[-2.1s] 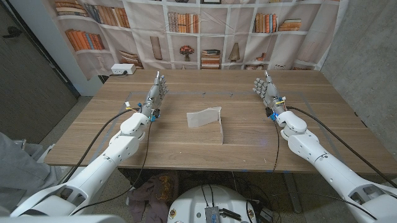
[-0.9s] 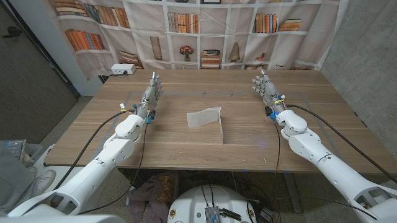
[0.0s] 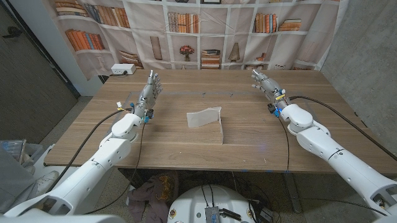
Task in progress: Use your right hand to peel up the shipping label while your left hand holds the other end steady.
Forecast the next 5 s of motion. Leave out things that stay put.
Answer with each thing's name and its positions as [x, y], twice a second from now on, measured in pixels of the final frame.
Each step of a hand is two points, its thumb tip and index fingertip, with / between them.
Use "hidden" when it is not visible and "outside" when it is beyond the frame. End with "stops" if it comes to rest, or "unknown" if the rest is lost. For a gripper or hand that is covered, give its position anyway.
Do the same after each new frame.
left robot hand: [152, 71]/[156, 74] [151, 69]/[156, 72] [153, 68]/[157, 72] [155, 69]/[159, 72] [157, 69]/[160, 72] [159, 69]/[162, 72] [160, 70]/[163, 72] [160, 70]/[163, 72] [159, 70]/[162, 72] stops
right robot hand: [254, 70]/[252, 76] [247, 74]/[250, 71] [244, 77]/[247, 74] [241, 83]/[244, 77] [239, 88]/[243, 82] [237, 92]/[241, 86] [234, 93]/[238, 88] [229, 96]/[234, 89] [224, 100]/[230, 92] [219, 103]/[226, 94] [216, 106]/[224, 97]

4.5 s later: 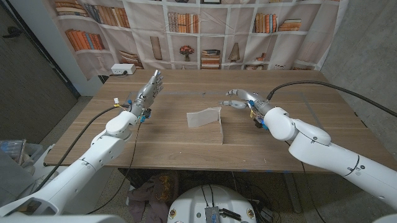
right robot hand: [219, 103]/[226, 94] [216, 106]/[224, 97] [214, 109]/[222, 100] [212, 110]/[221, 101] [211, 111]/[220, 101] [210, 112]/[218, 102] [210, 113]/[217, 103] [211, 114]/[218, 105] [212, 115]/[217, 107] [213, 115]/[215, 109] [215, 111]/[216, 107]

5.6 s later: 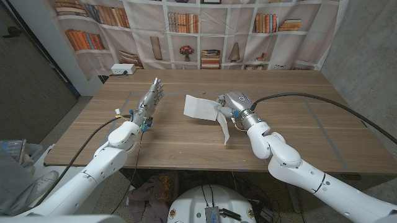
white folded backing paper: [208, 113] [212, 109] [215, 104] [218, 100] [222, 97] [224, 94] [224, 95] [221, 97] [220, 98] stops
left robot hand: [156, 78]/[160, 80] [162, 73]/[166, 75] [167, 68]/[172, 69] [173, 64]/[179, 65] [181, 65]/[185, 63] [189, 70]/[192, 65] [196, 76]/[199, 70] [201, 80]/[204, 71] [202, 83]/[206, 71] [202, 85]/[208, 72] [202, 87]/[211, 73]
right robot hand: [214, 107]/[216, 103] [216, 101]/[218, 97] [218, 95]/[220, 91] [220, 90]/[222, 86] [224, 86]/[225, 83] [226, 84]/[227, 80] [224, 84]/[226, 80] [221, 85]/[222, 81] [219, 87]/[221, 83] [217, 87]/[219, 83] [216, 88]/[218, 84]

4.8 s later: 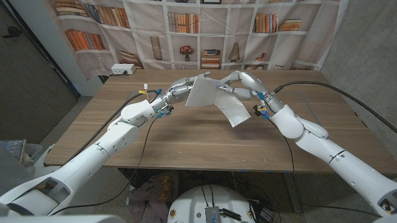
robot's left hand: [209, 84] [211, 85] [211, 88] [211, 90] [210, 91] [210, 93] [210, 93] [209, 92] [208, 91] [208, 89] [207, 86]

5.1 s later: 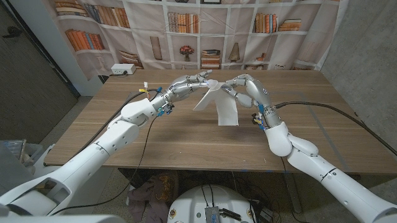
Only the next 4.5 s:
white folded backing paper: [220, 100] [222, 98] [222, 98] [223, 98] [222, 99] [221, 99] [223, 102] [225, 104] [227, 107] [228, 108]
white shipping label: [210, 89] [210, 86] [208, 84] [205, 82] [200, 81] [196, 81] [193, 81] [190, 76] [186, 71] [184, 68]
left robot hand: [208, 84]/[212, 71] [207, 81]/[210, 68] [203, 78]/[207, 65] [199, 76]/[203, 62] [193, 74]/[198, 60] [187, 74]/[192, 59] [183, 73]/[188, 57] [177, 70]/[181, 55] [171, 67]/[173, 52] [167, 66]/[168, 51]
right robot hand: [222, 87]/[224, 84] [225, 86]/[227, 83] [227, 87]/[229, 84] [229, 89]/[231, 86] [229, 91]/[231, 87] [227, 93]/[230, 89] [229, 95]/[231, 91] [232, 96]/[234, 93] [235, 98]/[237, 94] [236, 99]/[239, 95]

